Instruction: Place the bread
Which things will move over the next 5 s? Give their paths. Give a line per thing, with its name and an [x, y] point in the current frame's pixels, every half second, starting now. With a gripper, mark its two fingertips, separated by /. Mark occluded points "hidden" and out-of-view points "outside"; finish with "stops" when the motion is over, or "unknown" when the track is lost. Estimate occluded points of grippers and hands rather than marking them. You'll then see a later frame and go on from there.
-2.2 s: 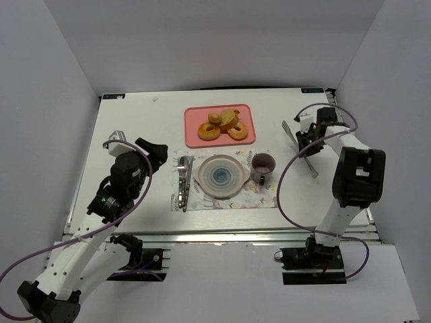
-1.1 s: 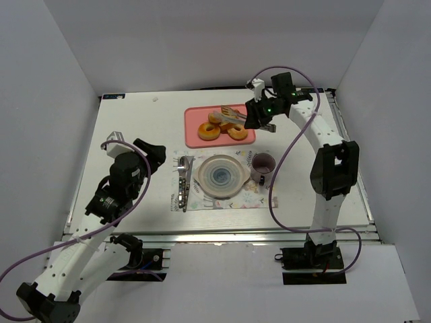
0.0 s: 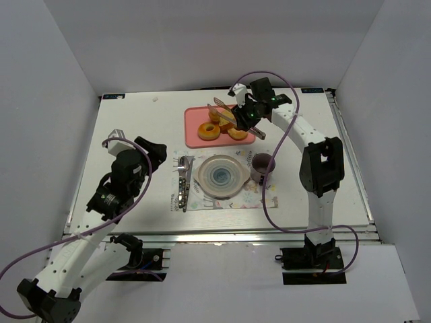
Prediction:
metal tongs: [236, 119] [236, 116] [236, 116] [236, 117] [236, 118] [241, 129] [248, 150] [253, 170] [250, 151] [253, 132] [256, 121]
narrow bread slice: [215, 116] [215, 116] [214, 117] [214, 117] [215, 117] [213, 123] [214, 141] [217, 171] [212, 175] stops
robot's right gripper: [238, 128]/[244, 123] [237, 124]/[244, 117] [237, 124]/[244, 118] [237, 125]/[244, 118] [238, 124]/[240, 122] [242, 122]/[243, 120] [256, 175]/[257, 173] [254, 177]/[258, 170] [251, 148]/[255, 143] [255, 131]/[260, 129] [253, 124]/[260, 124]

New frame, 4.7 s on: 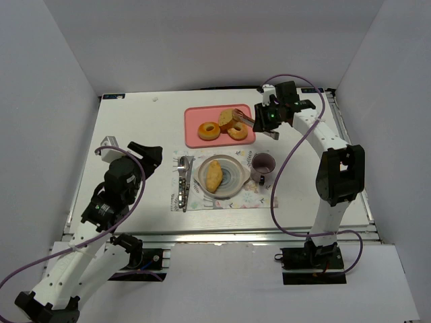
metal tongs: [255, 124] [257, 119] [253, 120] [252, 126] [250, 126] [256, 114] [255, 156] [256, 176] [255, 172] [260, 149] [308, 136]
wide bread slice: [229, 119] [229, 119] [229, 119] [229, 118] [227, 118] [228, 103] [217, 150] [216, 173] [223, 179] stops
robot's right gripper: [254, 130]/[259, 128] [254, 123]/[260, 123] [250, 124]/[258, 125] [250, 132]/[255, 133] [249, 131]/[251, 131] [254, 121]/[256, 121] [256, 168]/[258, 167] [257, 182]/[259, 182] [256, 175]/[260, 174] [269, 143]/[271, 143] [311, 150]/[313, 150]

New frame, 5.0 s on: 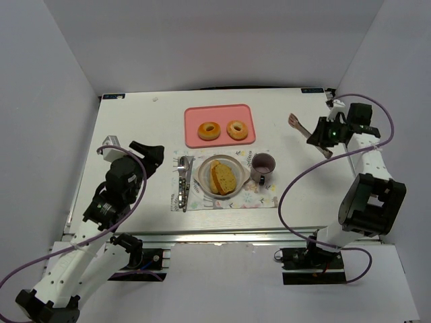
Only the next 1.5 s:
metal tongs: [310, 136] [316, 151] [315, 156] [315, 157]
robot's right gripper: [307, 141]/[309, 141] [313, 160]/[320, 160] [310, 160]/[329, 159] [312, 118]/[334, 114]

